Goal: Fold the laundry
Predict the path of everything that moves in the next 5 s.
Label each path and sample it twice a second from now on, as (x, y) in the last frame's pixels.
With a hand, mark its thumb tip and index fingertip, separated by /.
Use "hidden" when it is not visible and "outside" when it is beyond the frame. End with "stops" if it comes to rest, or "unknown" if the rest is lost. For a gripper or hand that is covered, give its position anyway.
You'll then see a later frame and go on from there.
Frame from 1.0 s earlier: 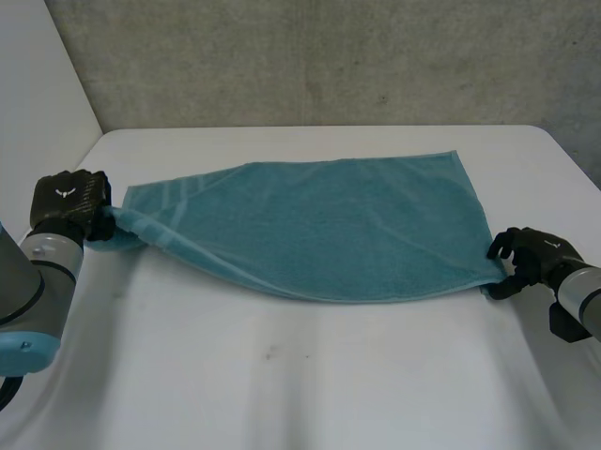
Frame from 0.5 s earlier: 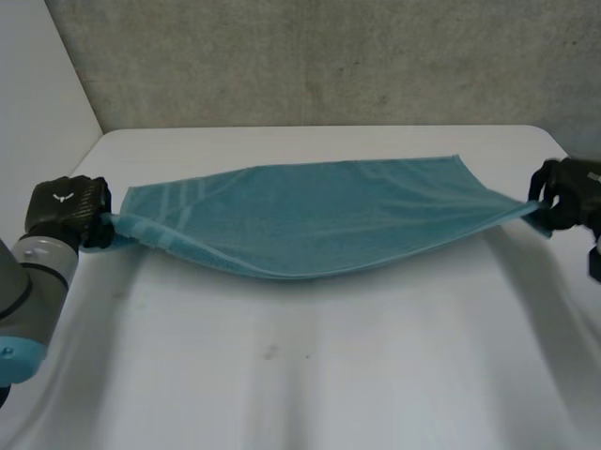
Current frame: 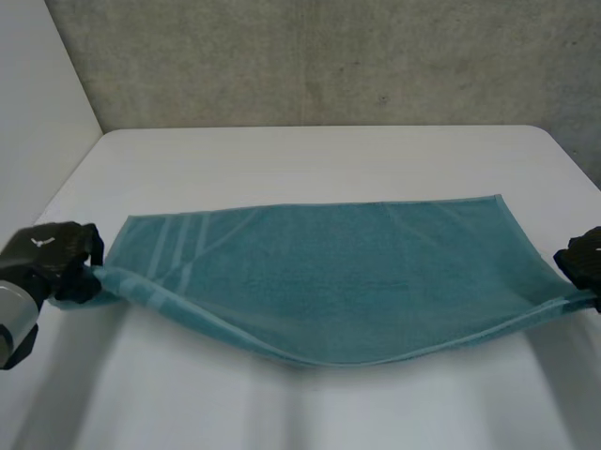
teal towel: (318, 277) (317, 246) (323, 242) (326, 240) (326, 240) (325, 239) (324, 239) (324, 239) (387, 249) (402, 250) (363, 253)
left robot hand: (86, 296)/(98, 265) (116, 228)/(119, 201) (121, 224)/(124, 164) (135, 228)/(142, 158) (165, 244)/(182, 198) (171, 251)/(194, 194) (163, 294)/(191, 219) (164, 291)/(186, 215) (166, 293)/(187, 217) (161, 287)/(181, 209) (190, 274)/(214, 194)
right robot hand: (590, 302)/(563, 268) (519, 216)/(501, 189) (525, 197)/(517, 140) (528, 213)/(524, 138) (527, 278)/(516, 206) (528, 295)/(514, 227) (522, 278)/(509, 229) (521, 280)/(512, 247) outside (502, 164)/(485, 134) (456, 231)/(441, 185)

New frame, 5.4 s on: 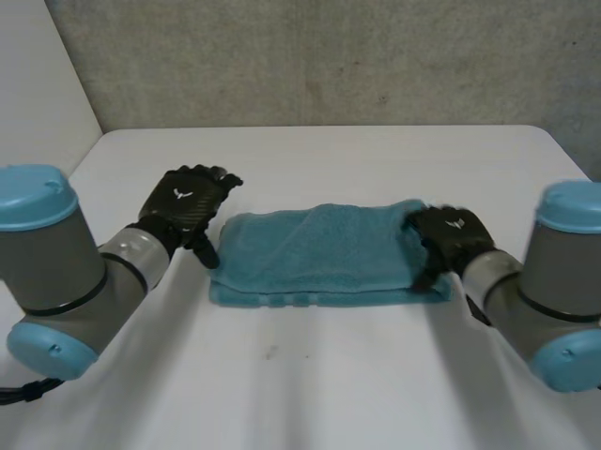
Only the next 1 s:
teal towel: (332, 255) (297, 256) (275, 256)
left robot hand: (213, 263)/(239, 183) (199, 247)/(221, 158) (210, 233)/(220, 153)
right robot hand: (419, 285)/(406, 226) (322, 204)/(304, 177) (298, 242)/(278, 162)

